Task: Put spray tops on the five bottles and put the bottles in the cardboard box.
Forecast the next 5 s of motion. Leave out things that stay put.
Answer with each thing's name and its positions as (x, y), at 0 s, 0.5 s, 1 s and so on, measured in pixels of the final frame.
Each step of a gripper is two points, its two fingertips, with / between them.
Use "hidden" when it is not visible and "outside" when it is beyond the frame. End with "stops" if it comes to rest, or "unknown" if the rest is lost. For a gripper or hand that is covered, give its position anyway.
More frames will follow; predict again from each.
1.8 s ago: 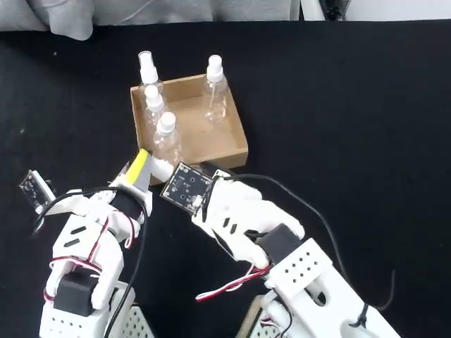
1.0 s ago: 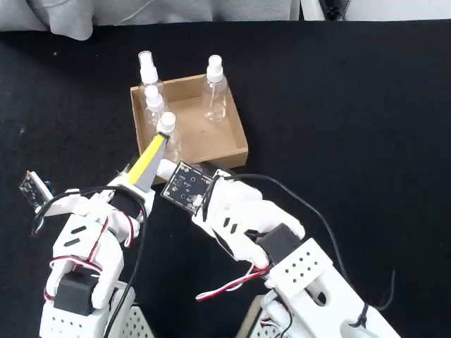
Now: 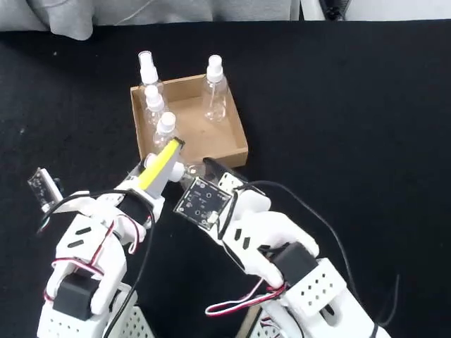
clear spray bottle with white top: (183, 173) (183, 168) (183, 164) (183, 159) (186, 163) (194, 171) (198, 174) (198, 172) (205, 167) (211, 162) (213, 162)
left gripper: (179, 140)/(146, 162) (165, 135)/(135, 160) (151, 131)/(124, 157) (137, 126)/(113, 155) (157, 134)/(127, 158) (181, 148)/(147, 165) (187, 152)/(153, 166) (177, 148)/(144, 164) (151, 140)/(121, 163) (126, 133)/(97, 162) (115, 142)/(94, 165)
right gripper: (184, 182)/(204, 159) (181, 180)/(203, 155) (179, 178)/(202, 152) (176, 176)/(202, 148) (174, 177)/(200, 150) (174, 177)/(199, 150) (175, 178)/(200, 149) (175, 176)/(200, 149) (183, 171)/(209, 145) (191, 166)/(218, 141) (193, 165)/(220, 141)

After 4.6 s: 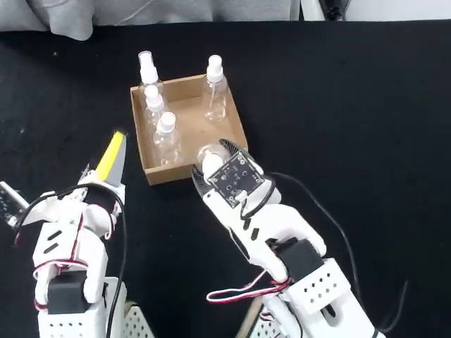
clear spray bottle with white top: (213, 161) (213, 162) (212, 163) (212, 163) (212, 163) (212, 163) (217, 161) (217, 158) (218, 149) (215, 136) (213, 129)
left gripper: (121, 132)/(92, 161) (114, 144)/(95, 166) (107, 156)/(98, 171) (104, 168)/(99, 179) (98, 177)/(95, 187) (98, 181)/(95, 191) (107, 200)/(101, 206) (114, 220)/(108, 224) (115, 224)/(109, 228) stops
right gripper: (193, 165)/(220, 140) (193, 165)/(220, 141) (193, 166)/(220, 142) (193, 166)/(220, 142) (193, 166)/(220, 142) (193, 166)/(220, 142) (198, 164)/(225, 140) (198, 162)/(226, 139) (200, 149)/(228, 130) (198, 134)/(227, 119) (197, 128)/(225, 114)

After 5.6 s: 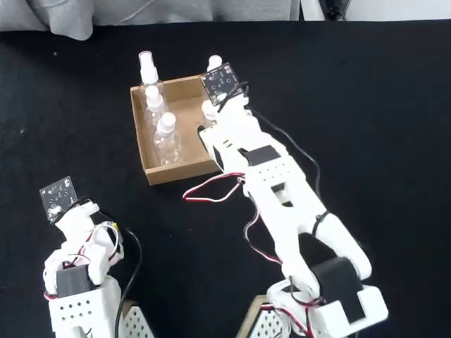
right gripper: (199, 127)/(227, 115) (199, 129)/(227, 117) (198, 126)/(226, 114) (198, 125)/(227, 113) (200, 127)/(230, 114) (203, 130)/(234, 116) (208, 134)/(237, 119) (214, 136)/(239, 122) (221, 134)/(243, 123) (228, 132)/(246, 125) (232, 132)/(247, 126)

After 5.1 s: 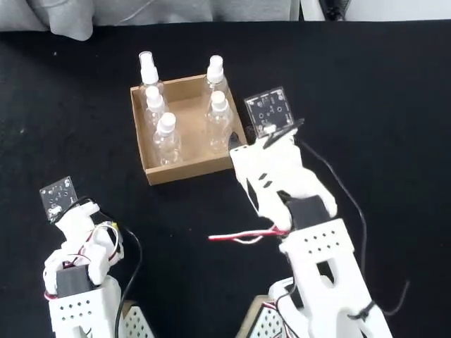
right gripper: (233, 132)/(247, 127) (234, 132)/(245, 129) (236, 133)/(245, 130) (239, 135)/(248, 131) (242, 136)/(252, 132) (245, 136)/(255, 131) (246, 138)/(256, 134) (247, 138)/(257, 134) (257, 143)/(267, 141) (267, 148)/(277, 147) (284, 162)/(293, 161)

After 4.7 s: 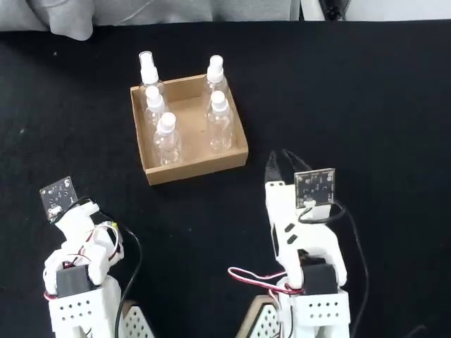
right gripper: (273, 151)/(283, 149) (294, 172)/(302, 172) (288, 205)/(296, 204) (287, 219)/(295, 217) (286, 227)/(294, 225) stops

